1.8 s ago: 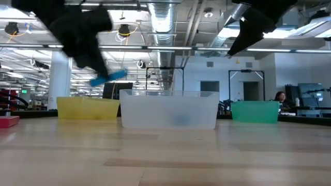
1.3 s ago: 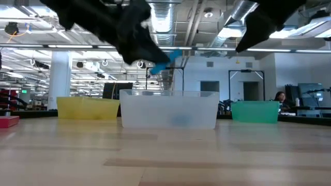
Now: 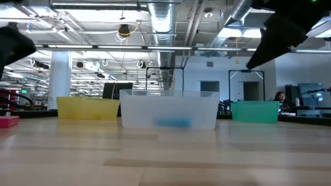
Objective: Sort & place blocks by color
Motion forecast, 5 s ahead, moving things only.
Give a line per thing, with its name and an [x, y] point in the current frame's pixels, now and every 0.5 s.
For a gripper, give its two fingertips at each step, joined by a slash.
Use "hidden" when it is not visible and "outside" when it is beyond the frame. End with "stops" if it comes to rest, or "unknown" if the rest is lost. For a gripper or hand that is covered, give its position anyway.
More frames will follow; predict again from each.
square blue block: hidden hidden hidden hidden [144, 77] [157, 83] [147, 114] [142, 117] stops
robot's left gripper: outside outside outside [89, 94]/[82, 95] [150, 86]/[148, 87] [160, 79]/[159, 80] [140, 76]/[140, 80] [34, 102]/[28, 107] outside outside/[3, 111] outside
robot's right gripper: [245, 67]/[250, 62] [247, 67]/[252, 63] [245, 68]/[250, 64] [244, 67]/[249, 64] [247, 66]/[253, 65] [245, 67]/[251, 65] [239, 69]/[245, 66] [232, 69]/[239, 66] [229, 71]/[236, 69] stops

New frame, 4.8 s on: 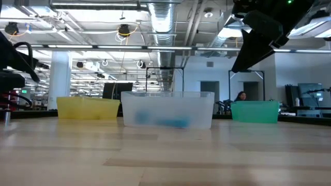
long red block: hidden hidden hidden [23, 121] [27, 121] [29, 120] [31, 119] [40, 107] [56, 67] [123, 44] [137, 40]
robot's left gripper: outside [37, 108]/[37, 108] [60, 77]/[60, 78] [14, 119]/[6, 132] [50, 95]/[49, 96] [46, 96]/[46, 100] [32, 124]/[28, 130] [45, 110]/[45, 112] [66, 67]/[62, 68] [125, 40]/[125, 46] [140, 33]/[140, 41]
robot's right gripper: [231, 71]/[237, 70] [203, 62]/[212, 67] [179, 58]/[186, 73] [180, 57]/[187, 71] [178, 54]/[186, 70] [174, 44]/[182, 65] [173, 47]/[181, 67] [176, 48]/[183, 69] [161, 31]/[170, 57] [154, 15]/[162, 43] [147, 23]/[157, 45]

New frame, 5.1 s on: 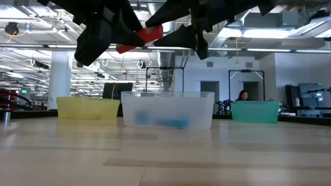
long red block: [140, 39] [183, 47] [250, 70] [258, 103] [256, 119] stops
red cube block: hidden hidden hidden hidden hidden hidden hidden [43, 58] [127, 33] [150, 38] [160, 41]
robot's left gripper: [142, 33]/[142, 41] [141, 35]/[144, 46] [109, 54]/[109, 59] [39, 67]/[22, 61] outside outside outside [62, 50]/[56, 55] [134, 36]/[136, 42] [150, 40]/[152, 46] [154, 40]/[157, 46]
robot's right gripper: [147, 25]/[156, 45] [183, 35]/[185, 37] [255, 65]/[257, 65] [252, 92]/[258, 90] [233, 82]/[244, 83] [224, 63]/[233, 69] [224, 61]/[233, 68] [195, 28]/[196, 51] [169, 17]/[167, 47] [150, 22]/[153, 49] [148, 35]/[152, 50]

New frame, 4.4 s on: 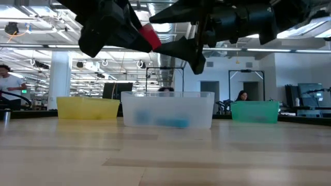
red cube block: [147, 38] [158, 41] [179, 42] [228, 61] [259, 93] [260, 103] [261, 113] stops
robot's left gripper: [147, 41]/[149, 47] [154, 38]/[157, 44] [152, 46]/[156, 55] [154, 68]/[161, 77] [196, 67]/[205, 67] [287, 47]/[307, 34] outside outside outside outside [281, 38]/[287, 36]
robot's right gripper: [152, 19]/[154, 49] [147, 30]/[152, 51] [171, 44]/[173, 51] [244, 80]/[249, 79] [254, 95]/[263, 92] [252, 84]/[263, 85] [278, 59]/[282, 73] [279, 56]/[284, 72] [280, 54]/[285, 71] [278, 62]/[284, 76] [285, 9]/[284, 36]

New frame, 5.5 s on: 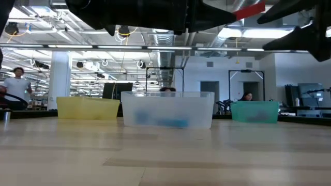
flat red block: [247, 11] [246, 14] [245, 22] [243, 48] [245, 73] [257, 88] [260, 94] [261, 103] [262, 117] stops
robot's left gripper: [230, 19]/[234, 18] [231, 19]/[234, 19] [229, 26]/[232, 28] [226, 29]/[231, 29] [208, 44]/[217, 45] [205, 47]/[213, 48] [207, 56]/[213, 54] [202, 51]/[209, 48] [141, 31]/[143, 25] [101, 24]/[100, 22] [90, 27]/[90, 27]
robot's right gripper: [257, 21]/[262, 47] [242, 14]/[246, 43] [239, 11]/[243, 38] [238, 28]/[238, 32] [243, 70]/[244, 70] [256, 85]/[258, 85] [259, 91]/[261, 91] [252, 91]/[261, 90] [219, 37]/[221, 44] [257, 8]/[257, 8] [266, 31]/[266, 31]

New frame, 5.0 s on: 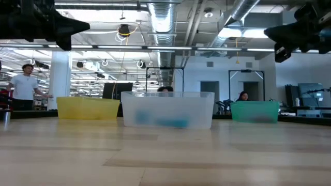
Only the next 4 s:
robot's left gripper: [90, 27]/[90, 27] [89, 36]/[89, 36] [88, 44]/[88, 44] stops
robot's right gripper: [266, 31]/[266, 31] [260, 48]/[260, 49] [259, 51]/[258, 53] stops

